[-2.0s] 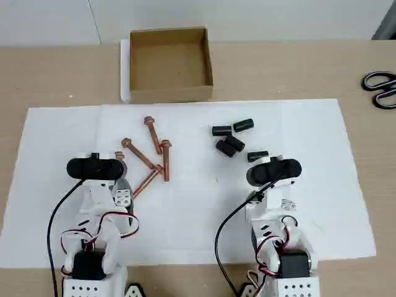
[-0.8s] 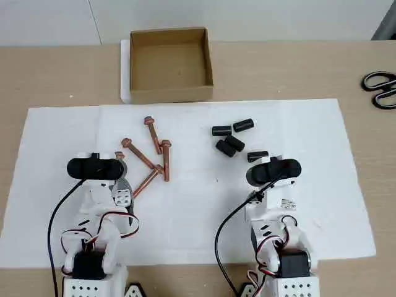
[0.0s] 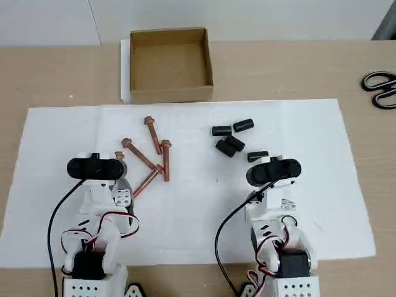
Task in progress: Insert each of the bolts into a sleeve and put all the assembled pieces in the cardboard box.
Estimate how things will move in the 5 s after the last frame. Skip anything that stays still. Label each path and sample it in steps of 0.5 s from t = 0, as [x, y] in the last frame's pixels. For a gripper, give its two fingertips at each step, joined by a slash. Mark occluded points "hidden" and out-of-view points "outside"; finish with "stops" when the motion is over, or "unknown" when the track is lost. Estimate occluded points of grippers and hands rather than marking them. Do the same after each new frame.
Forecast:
left gripper: [118, 163]/[123, 162] [118, 163]/[123, 162] [126, 163]/[131, 163] [114, 166]/[119, 165] [106, 150]/[113, 150] [99, 131]/[107, 130] [100, 144]/[113, 142] [101, 158]/[118, 154] [103, 165]/[123, 160] [108, 167]/[127, 164] [110, 165]/[128, 162]
right gripper: [252, 170]/[257, 168] [252, 170]/[257, 168] [252, 170]/[257, 168] [265, 166]/[270, 165] [267, 161]/[273, 160] [267, 155]/[273, 154] [270, 162]/[276, 159] [273, 169]/[279, 165] stops

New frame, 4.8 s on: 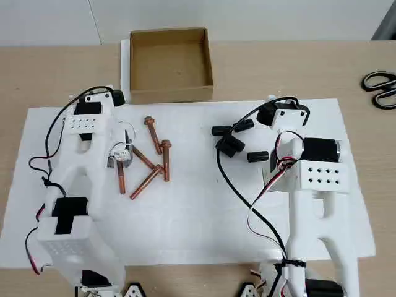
copper bolt: [121, 173] [120, 171] [121, 171] [116, 174] [108, 146] [107, 148] stops
black sleeve: [258, 157] [258, 157] [258, 157] [258, 157] [258, 157] [258, 157] [258, 157] hidden hidden [256, 153] [254, 147]
left gripper: [110, 167]/[128, 165] [110, 161]/[128, 159] [112, 165]/[129, 163] [111, 166]/[121, 166] [103, 136]/[113, 135] [103, 138]/[112, 138] stops
right gripper: [274, 171]/[280, 167] [274, 171]/[280, 167] [274, 171]/[280, 167] [274, 171]/[280, 167] [278, 168]/[285, 163] [272, 172]/[279, 159] [267, 175]/[273, 155] [263, 170]/[269, 151] [258, 166]/[266, 147] [257, 163]/[265, 144] [258, 158]/[265, 140]

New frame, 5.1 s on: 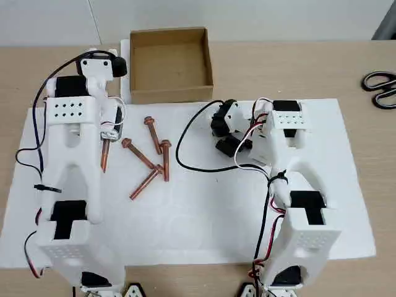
copper bolt: [106, 149] [107, 154] [107, 159] [108, 161] [108, 161] [108, 160] [108, 160] [108, 159] [108, 158] [108, 158] [114, 157]
left gripper: [103, 139]/[112, 140] [103, 144]/[113, 145] [104, 149]/[114, 151] [105, 151]/[114, 153] [105, 151]/[114, 152] [105, 150]/[114, 152] [105, 150]/[114, 152] [105, 149]/[114, 151] [105, 148]/[114, 150] [105, 148]/[114, 150] [112, 146]/[121, 148]
right gripper: [258, 157]/[265, 139] [257, 151]/[264, 134] [256, 146]/[263, 129] [255, 144]/[262, 127] [254, 143]/[260, 127] [253, 143]/[260, 127] [253, 146]/[260, 130] [253, 149]/[259, 133] [252, 150]/[258, 137] [252, 148]/[257, 139] [251, 145]/[256, 135]

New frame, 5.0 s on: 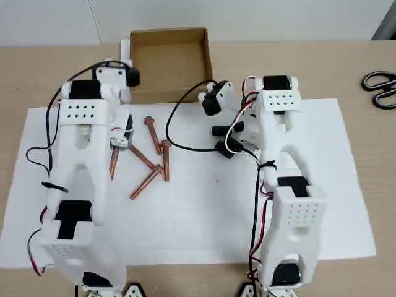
copper bolt: [114, 157] [107, 140] [101, 145] [94, 142] [121, 160] [148, 178] [164, 172] [180, 179] [184, 181] stops
black sleeve: hidden hidden hidden [269, 158] [248, 174] [226, 191] [211, 204] [205, 206] [201, 207] [200, 208] [203, 209]
left gripper: [112, 146]/[121, 148] [103, 129]/[112, 129] [95, 130]/[106, 129] [88, 125]/[101, 124] [112, 143]/[124, 141] [136, 161]/[148, 159] [151, 155]/[165, 153] [167, 160]/[182, 158] [171, 161]/[185, 160] stops
right gripper: [251, 145]/[256, 135] [265, 133]/[270, 123] [268, 155]/[275, 146] [264, 166]/[276, 161] [240, 181]/[254, 176] [216, 196]/[231, 192] [202, 209]/[217, 203] [195, 209]/[211, 203] [190, 209]/[206, 203] [189, 210]/[205, 204] [192, 213]/[208, 207]

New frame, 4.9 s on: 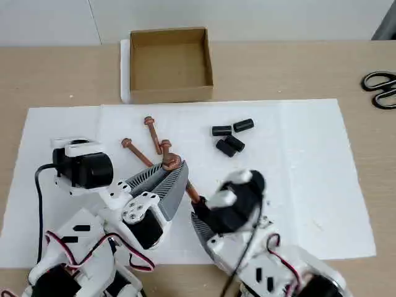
copper bolt: [184, 181] [185, 183] [188, 188] [192, 194] [195, 199] [196, 202] [197, 205] hidden [207, 197] hidden hidden
black sleeve: [202, 209] [205, 210] [204, 211] [202, 211] [201, 211] [201, 211] [201, 212] [198, 211] [205, 202] [229, 184] [232, 156]
left gripper: [171, 161]/[185, 160] [173, 163]/[186, 161] [177, 171]/[190, 171] [180, 179]/[193, 180] [184, 187]/[197, 190] [182, 185]/[199, 193] [179, 184]/[202, 197] [176, 173]/[204, 185] [151, 151]/[174, 154] [122, 123]/[131, 124] [119, 117]/[125, 117]
right gripper: [192, 213]/[208, 207] [194, 215]/[210, 209] [193, 216]/[209, 209] [192, 216]/[208, 209] [191, 217]/[207, 210] [191, 217]/[207, 210] [191, 218]/[207, 210] [188, 217]/[204, 210] [194, 201]/[210, 198] [221, 187]/[236, 183] [225, 161]/[239, 157]

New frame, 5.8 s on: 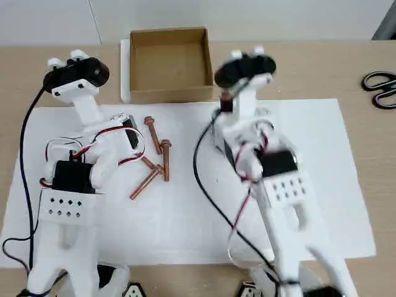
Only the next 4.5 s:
copper bolt: [228, 108] [208, 57] [199, 52] [196, 58] hidden [181, 75] stops
black sleeve: [227, 108] [209, 59] [199, 53] [196, 59] hidden [184, 81] stops
left gripper: [124, 115]/[131, 116] [124, 115]/[131, 116] [123, 116]/[130, 118] [123, 116]/[130, 117] [123, 116]/[130, 117] [123, 116]/[130, 117] [121, 126]/[128, 127] [120, 134]/[127, 134] [119, 136]/[126, 136] [119, 137]/[126, 138]
right gripper: [219, 114]/[234, 111] [202, 66]/[215, 62] [194, 60]/[206, 56] [186, 69]/[200, 64] [182, 68]/[199, 62] [191, 61]/[210, 56] [203, 77]/[221, 72] [208, 106]/[224, 101] [211, 131]/[225, 123] [214, 136]/[226, 125]

